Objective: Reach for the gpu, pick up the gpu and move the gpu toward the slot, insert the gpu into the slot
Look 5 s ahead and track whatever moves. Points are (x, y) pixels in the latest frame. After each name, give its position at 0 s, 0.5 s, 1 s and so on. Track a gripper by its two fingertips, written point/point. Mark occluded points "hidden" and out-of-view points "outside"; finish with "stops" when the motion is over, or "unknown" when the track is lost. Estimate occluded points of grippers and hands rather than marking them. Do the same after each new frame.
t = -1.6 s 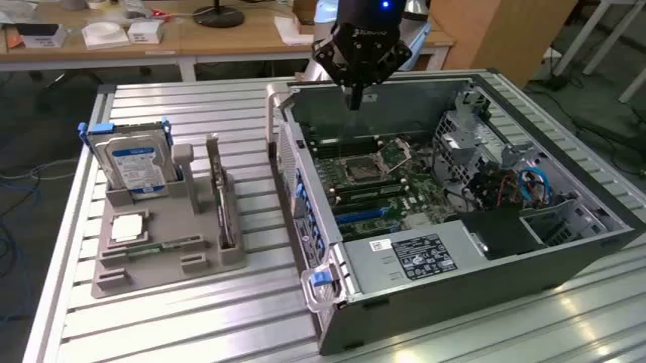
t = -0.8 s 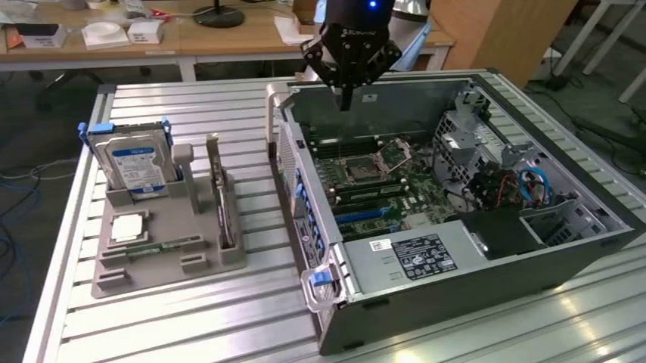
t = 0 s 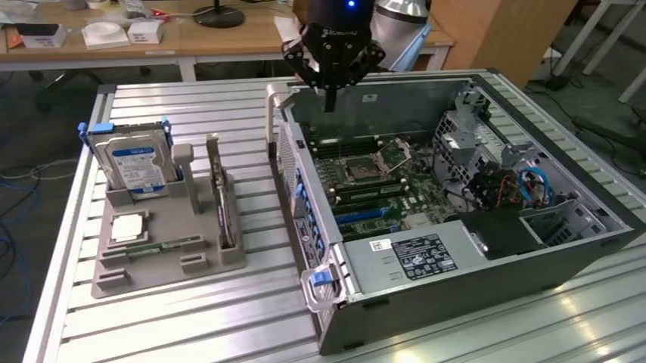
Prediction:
gripper: (326, 110)/(325, 111) (313, 112)/(313, 112) (302, 113)/(302, 113) (290, 114)/(290, 114) (278, 115)/(278, 115) (266, 116)/(266, 116) (254, 117)/(254, 117) (242, 118)/(242, 118) (229, 119)/(229, 119) (217, 120)/(216, 120) (204, 122)/(203, 122)

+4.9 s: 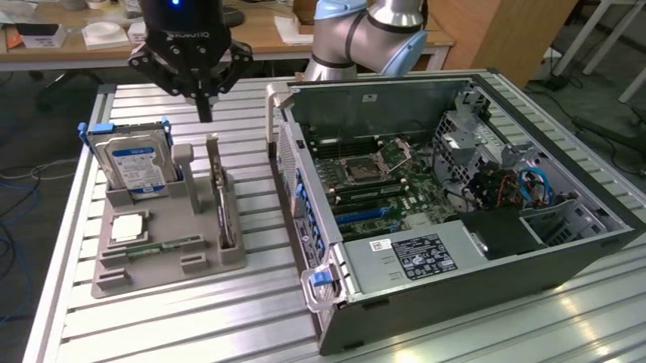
gripper: (206, 121)/(206, 121) (198, 122)/(198, 122) (198, 122)/(198, 122) (198, 122)/(198, 122) (200, 122)/(196, 122) (208, 121)/(189, 123) (213, 121)/(182, 123) (212, 123)/(181, 126) (212, 128)/(182, 132) (212, 134)/(182, 137) (213, 140)/(183, 143)

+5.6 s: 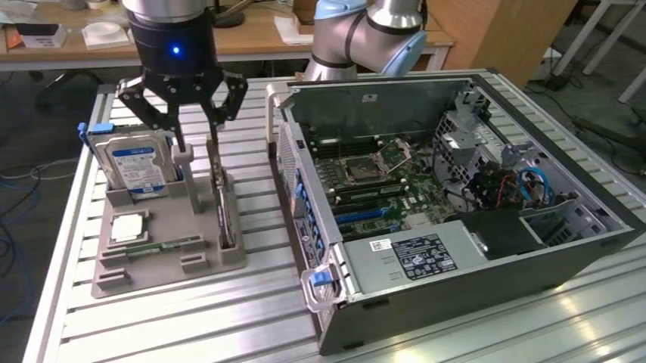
gripper: (214, 146)/(185, 150) (215, 152)/(186, 156) (216, 158)/(187, 162) (218, 165)/(190, 169) (222, 168)/(194, 172) (224, 173)/(196, 177) (225, 181)/(198, 185) (227, 187)/(200, 192) (231, 191)/(204, 195) (232, 194)/(206, 199) (233, 198)/(207, 202)

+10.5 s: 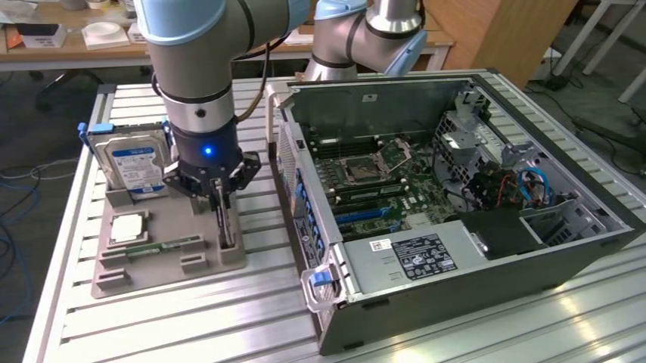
graphics card: (221, 194) (221, 194) (221, 194) (221, 194) (221, 193) (220, 191) (219, 187) (218, 183) (217, 178) (216, 174) (215, 170)
gripper: (225, 207)/(215, 208) (225, 207)/(215, 208) (225, 207)/(215, 208) (225, 207)/(215, 208) (225, 206)/(214, 208) (225, 202)/(214, 204) (224, 198)/(213, 199) (223, 193)/(212, 194) (222, 188)/(211, 190) (222, 183)/(210, 185) (221, 179)/(209, 181)

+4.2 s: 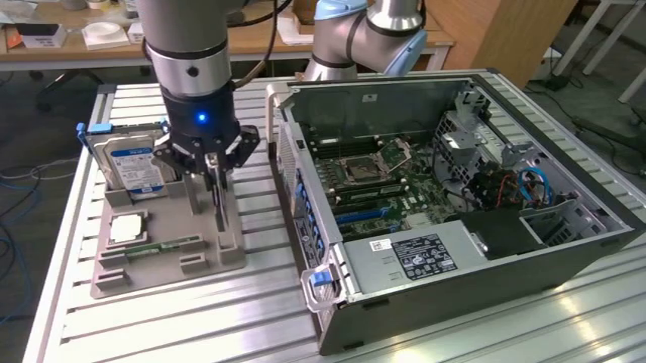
graphics card: (216, 176) (215, 172) (215, 168) (214, 163) (213, 159) (212, 154) (211, 149) (211, 144) (210, 140) (210, 138) (214, 137)
gripper: (222, 186)/(211, 188) (221, 182)/(210, 183) (221, 178)/(209, 179) (220, 174)/(208, 175) (220, 170)/(208, 172) (219, 165)/(207, 167) (218, 160)/(206, 162) (217, 156)/(205, 157) (217, 151)/(204, 153) stops

